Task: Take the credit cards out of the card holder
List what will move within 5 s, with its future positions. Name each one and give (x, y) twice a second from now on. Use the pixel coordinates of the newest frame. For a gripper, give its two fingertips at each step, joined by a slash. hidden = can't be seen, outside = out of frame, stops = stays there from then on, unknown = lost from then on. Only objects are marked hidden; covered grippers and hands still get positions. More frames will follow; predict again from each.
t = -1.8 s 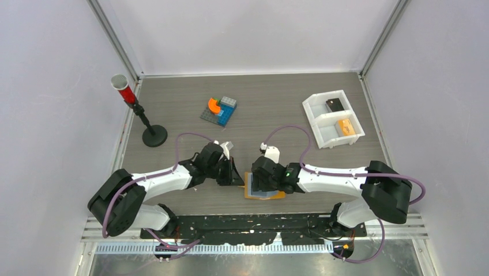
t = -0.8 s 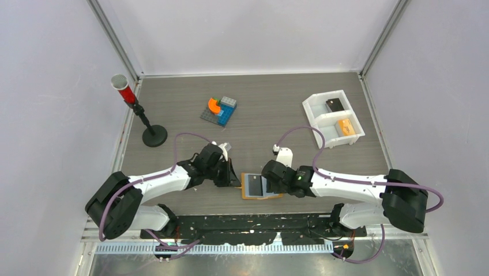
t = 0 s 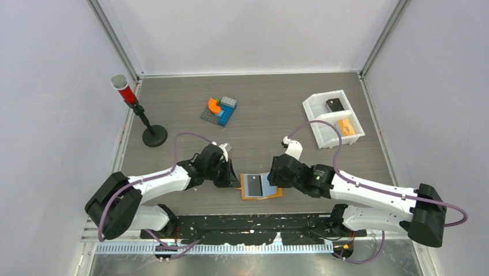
black credit card: (254, 185) (253, 186) (252, 186) (253, 186) (253, 187) (254, 185) (261, 182) (262, 177) (258, 185) (256, 188) (257, 178)
robot's left gripper: (239, 185)/(239, 185) (235, 182)/(241, 181) (242, 181)/(245, 181) (243, 182)/(245, 182) (242, 184)/(243, 184) (241, 184)/(243, 184) (241, 183)/(242, 183) (236, 172)/(249, 173) (242, 172)/(251, 176) (252, 176)/(252, 176) (252, 166)/(252, 166)
robot's right gripper: (268, 178)/(276, 178) (257, 177)/(262, 176) (260, 180)/(263, 180) (259, 184)/(262, 184) (258, 184)/(261, 184) (261, 181)/(261, 181) (268, 179)/(268, 179) (268, 173)/(269, 173) (263, 181)/(263, 181) (262, 183)/(262, 182) (263, 175)/(268, 172)

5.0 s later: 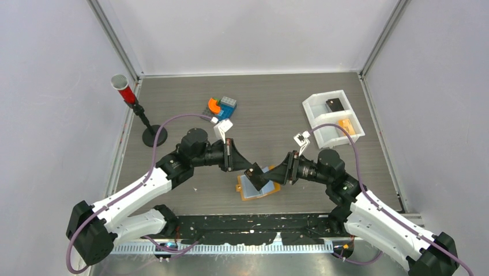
black credit card: (257, 177) (258, 166) (260, 160) (281, 126) (310, 106) (327, 105) (332, 106) (324, 109) (320, 111) hidden hidden
robot's left gripper: (251, 165)/(252, 165) (252, 153)/(252, 153) (245, 154)/(252, 153) (226, 156)/(243, 160) (213, 164)/(231, 173) (210, 163)/(228, 173) (209, 162)/(227, 172) (209, 162)/(228, 172) (209, 162)/(227, 172) (212, 167)/(230, 172) (225, 180)/(241, 181)
robot's right gripper: (263, 175)/(268, 172) (265, 167)/(267, 167) (266, 163)/(266, 163) (279, 132)/(279, 132) (314, 107)/(314, 108) (334, 104)/(334, 105) (337, 107)/(338, 108) (340, 107)/(341, 109) (341, 107)/(342, 108) (323, 103)/(326, 106) (284, 137)/(289, 139)

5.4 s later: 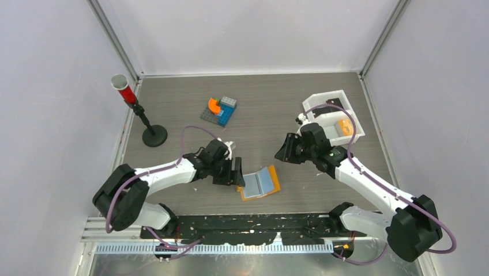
robot's left gripper: (231, 184)/(244, 184) (238, 184)/(239, 184) (240, 183)/(240, 183) (239, 179)/(239, 179) (239, 177)/(240, 177) (239, 176)/(239, 176) (238, 177)/(238, 177) (238, 178)/(238, 178) (237, 180)/(237, 180) (236, 180)/(237, 180) (236, 174)/(240, 175)
robot's right gripper: (276, 156)/(280, 157) (265, 165)/(273, 165) (247, 177)/(259, 174) (242, 182)/(256, 180) (240, 185)/(253, 183) (243, 184)/(252, 183) (248, 183)/(257, 182) (252, 182)/(265, 181) (254, 182)/(272, 179) (253, 177)/(269, 174) (252, 173)/(256, 173)

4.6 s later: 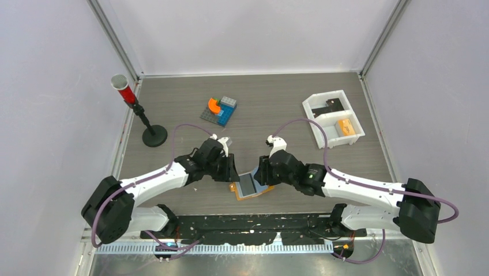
robot's right gripper: (255, 177)/(262, 175) (251, 173)/(255, 172) (250, 182)/(254, 181) (250, 181)/(254, 181) (250, 182)/(253, 182) (254, 182)/(254, 182) stops

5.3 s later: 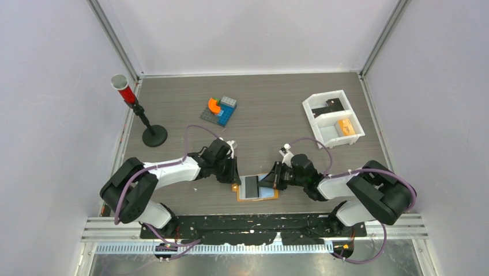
black credit card: (251, 187) (258, 181) (260, 173) (256, 165) (253, 165) (253, 165) (250, 164) (252, 165) (252, 162) (257, 148) (269, 124)
robot's left gripper: (239, 182)/(240, 182) (239, 180)/(241, 180) (236, 169)/(248, 169) (231, 160)/(246, 154) (239, 166)/(248, 159) (245, 162)/(245, 162) (243, 159)/(243, 159) (245, 161)/(245, 161) (245, 158)/(245, 158) (236, 158)/(248, 160) (221, 158)/(237, 164)
robot's right gripper: (258, 183)/(258, 184) (265, 182)/(266, 182) (267, 167)/(268, 167) (259, 167)/(259, 166) (254, 169)/(254, 169) (250, 180)/(254, 173) (256, 168)/(265, 161) (259, 167)/(268, 164) (260, 165)/(262, 164) (263, 162)/(263, 161) (272, 133)/(272, 133)

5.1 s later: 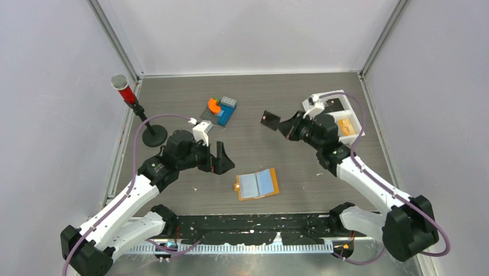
black credit card: (270, 120) (310, 99) (333, 102) stops
robot's left gripper: (217, 159)/(234, 164) (196, 161)/(216, 168) (191, 161)/(212, 170) (190, 161)/(211, 169) (188, 160)/(210, 168) (188, 160)/(210, 168) (188, 160)/(210, 168) (199, 165)/(218, 172) (214, 179)/(232, 181) (217, 180)/(235, 181) (225, 180)/(241, 181)
robot's right gripper: (277, 125)/(277, 125) (318, 99)/(318, 100) (335, 103)/(335, 104) (339, 106)/(339, 107) (340, 105)/(340, 106) (341, 105)/(342, 108) (343, 104)/(344, 107) (328, 100)/(330, 104) (280, 131)/(286, 133) (267, 161)/(274, 161) (271, 161)/(277, 161)

